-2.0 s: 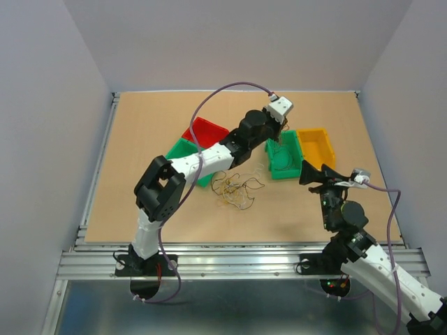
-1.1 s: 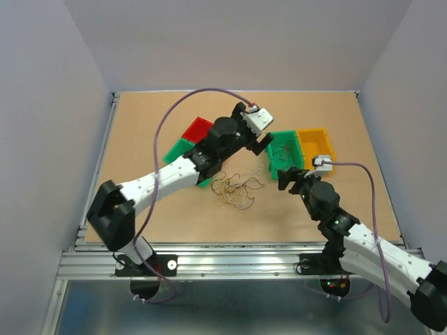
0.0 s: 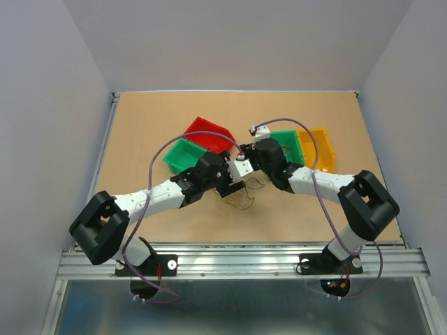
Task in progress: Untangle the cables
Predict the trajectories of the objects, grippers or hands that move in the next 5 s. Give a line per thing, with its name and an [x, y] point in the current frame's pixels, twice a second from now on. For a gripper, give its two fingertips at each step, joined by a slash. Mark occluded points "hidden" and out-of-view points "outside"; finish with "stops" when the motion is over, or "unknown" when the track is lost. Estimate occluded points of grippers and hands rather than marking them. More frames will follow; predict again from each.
white cable: [246, 185] [246, 185] [246, 185] [246, 185] [247, 185] [250, 175] [255, 158] [254, 142] [249, 140] [245, 130] [239, 90]
yellow cable: [230, 191] [230, 191] [230, 191] [230, 191] [231, 193] [239, 187] [250, 173] [248, 164] [245, 163] [244, 167] [244, 181]
dark brown cable: [237, 188] [237, 188] [237, 188] [237, 188] [238, 190] [245, 189] [254, 187] [248, 188] [244, 188] stops
black, white and yellow cable bundle: [235, 192] [235, 192] [235, 192] [235, 192] [237, 193] [243, 189] [251, 180] [247, 177] [243, 177] [242, 177] [242, 181]
robot's left gripper: [226, 164]/[235, 184] [226, 165]/[235, 185] [226, 166]/[235, 186] [227, 167]/[235, 186] [226, 167]/[234, 187] [226, 165]/[235, 184] [206, 141]/[221, 156] [198, 136]/[215, 153] [205, 123]/[223, 144] [238, 128]/[249, 145] [241, 149]/[247, 157]
robot's right gripper: [241, 157]/[257, 153] [245, 162]/[261, 157] [248, 164]/[260, 160] [254, 167]/[259, 166] [258, 169]/[258, 169] [260, 150]/[260, 150] [264, 128]/[264, 128] [263, 100]/[263, 100] [249, 105]/[249, 105] [248, 103]/[248, 103] [265, 68]/[265, 68]

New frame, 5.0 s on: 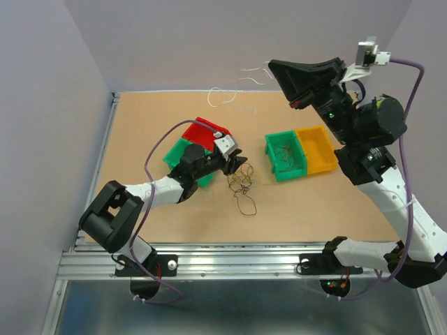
white cable: [239, 87] [276, 77] [294, 103] [300, 136] [299, 139] [301, 140] [304, 138] [318, 142] [321, 144] [318, 147] [315, 148]
yellow cable: [244, 181] [249, 189] stops
robot's left gripper: [242, 150]/[247, 158] [234, 147]/[244, 158] [206, 125]/[223, 135] stops
robot's right gripper: [273, 58]/[273, 58] [330, 20]/[330, 20] [318, 73]/[318, 73] [325, 101]/[325, 101] [337, 115]/[337, 115] [321, 126]/[321, 126] [330, 105]/[330, 105] [346, 96]/[346, 96] [338, 111]/[338, 111] [332, 134]/[332, 134] [335, 140]/[335, 140]

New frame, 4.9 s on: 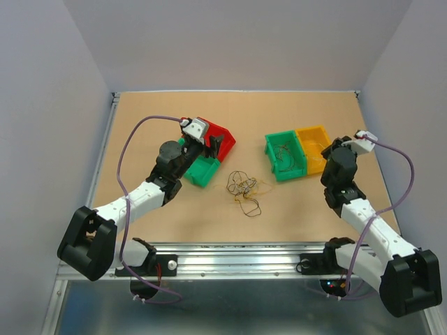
yellow cable: [249, 189] [249, 189] [249, 189] [249, 189] [249, 189] [249, 189] [249, 187] [251, 185] [252, 182] [256, 175] [262, 168]
dark brown cable: [244, 192] [244, 192] [244, 192] [244, 192] [244, 192] [244, 192] [245, 191] [247, 189] [250, 187] [251, 185] [252, 182]
black, white and yellow cable bundle: [244, 188] [244, 188] [244, 188] [244, 188] [244, 188] [244, 188] [246, 188] [247, 186] [249, 185] [250, 181] [250, 178]
robot's left gripper: [206, 125]/[223, 135] [206, 125]/[223, 135] [207, 125]/[224, 136] [209, 128]/[227, 140] [222, 132]/[236, 149] [248, 164]/[254, 183] [251, 177]/[254, 189] [249, 182]/[249, 182] [253, 170]/[253, 170] [252, 172]/[252, 172] [245, 164]/[245, 164]
robot's right gripper: [339, 139]/[339, 139] [317, 142]/[317, 142] [316, 145]/[316, 145] [315, 136]/[320, 139] [315, 128]/[326, 135] [302, 162]/[312, 166] [302, 163]/[311, 166] [294, 166]/[303, 168] [256, 188]/[262, 179] [258, 177]/[262, 173] [272, 165]/[272, 165]

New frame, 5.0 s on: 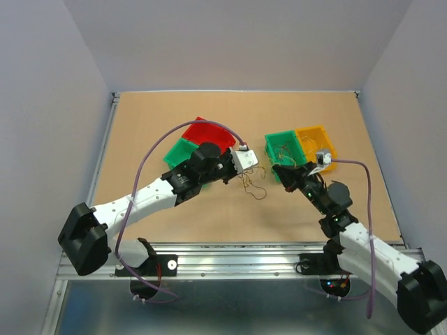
yellow cable: [262, 167] [281, 174] [269, 178] [264, 181] [263, 182] [262, 181] [263, 179] [261, 178] [249, 154] [232, 104] [212, 79]
dark brown cable: [252, 182] [284, 196] [265, 197] [258, 198] [256, 199] [255, 199] [256, 199] [254, 196] [248, 192] [242, 189] [237, 183]
black, white and yellow cable bundle: [250, 177] [284, 195] [265, 195] [258, 196] [256, 197] [256, 198] [256, 198] [254, 195] [248, 192] [241, 192] [237, 189]
robot's left gripper: [243, 163]/[243, 164] [232, 151]/[241, 171] [233, 156]/[243, 182] [242, 163]/[249, 188] [252, 168]/[255, 179] [250, 161]/[254, 179] [250, 168]/[253, 179] [253, 172]/[253, 172] [251, 154]/[251, 154] [233, 79]/[233, 79] [179, 44]/[179, 44]
robot's right gripper: [274, 164]/[274, 164] [285, 168]/[285, 168] [273, 175]/[273, 175] [269, 174]/[269, 174] [265, 176]/[265, 176] [265, 175]/[265, 175] [266, 174]/[266, 174] [258, 183]/[265, 171] [245, 191]/[248, 183] [245, 186]/[245, 186] [249, 184]/[249, 184]

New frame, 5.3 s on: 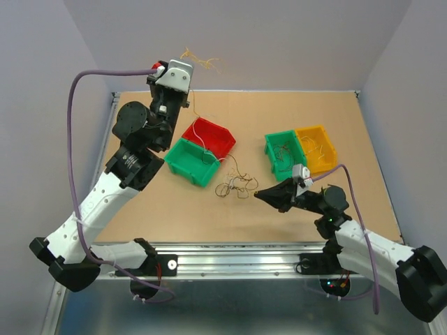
yellow cable: [200, 80] [215, 82] [236, 115] [228, 120] [219, 126] [213, 131] [215, 136] [217, 140] stops
dark brown cable: [234, 179] [226, 200] [228, 203] [228, 203] [228, 203] [228, 203] [228, 203] [228, 203] [228, 203] [228, 203] [231, 206]
black, white and yellow cable bundle: [237, 186] [228, 203] [230, 207] [230, 207] [230, 207] [230, 207] [230, 207] [230, 207] [230, 207] [232, 206] [244, 205]
robot's left gripper: [179, 61]/[179, 61] [198, 77]/[198, 77] [222, 104]/[222, 104] [209, 132]/[209, 132] [214, 122]/[214, 122] [202, 123]/[202, 123] [198, 121]/[206, 129] [218, 144]/[224, 160] [221, 160]/[224, 179] [221, 162]/[223, 180] [228, 161]/[231, 180]
robot's right gripper: [254, 193]/[254, 193] [253, 205]/[258, 183] [241, 191]/[247, 173] [247, 193]/[254, 173] [248, 192]/[255, 172] [249, 193]/[256, 173] [248, 193]/[256, 173] [243, 191]/[253, 178] [233, 200]/[243, 190] [238, 191]/[238, 191] [248, 187]/[248, 187]

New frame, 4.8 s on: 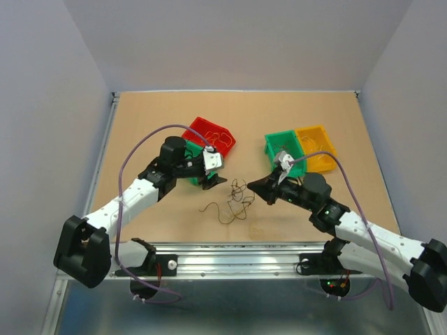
dark brown cable: [229, 205] [236, 208] [236, 209] [235, 206] [239, 171] [213, 119] [200, 116] [211, 133] [201, 140] [192, 147] [190, 150]
robot's left gripper: [224, 162]/[227, 180] [235, 168]/[236, 187] [245, 189]/[244, 194] [239, 176]/[239, 176] [239, 127]/[239, 127] [192, 25]/[192, 25] [209, 69]/[209, 69] [209, 117]/[209, 117] [194, 122]/[194, 122] [175, 114]/[175, 114] [162, 116]/[162, 116]
robot's right gripper: [246, 186]/[246, 186] [245, 189]/[245, 189] [243, 189]/[243, 189] [243, 195]/[251, 177] [231, 195]/[237, 185] [229, 189]/[232, 182] [237, 187]/[243, 176] [250, 184]/[258, 173] stops

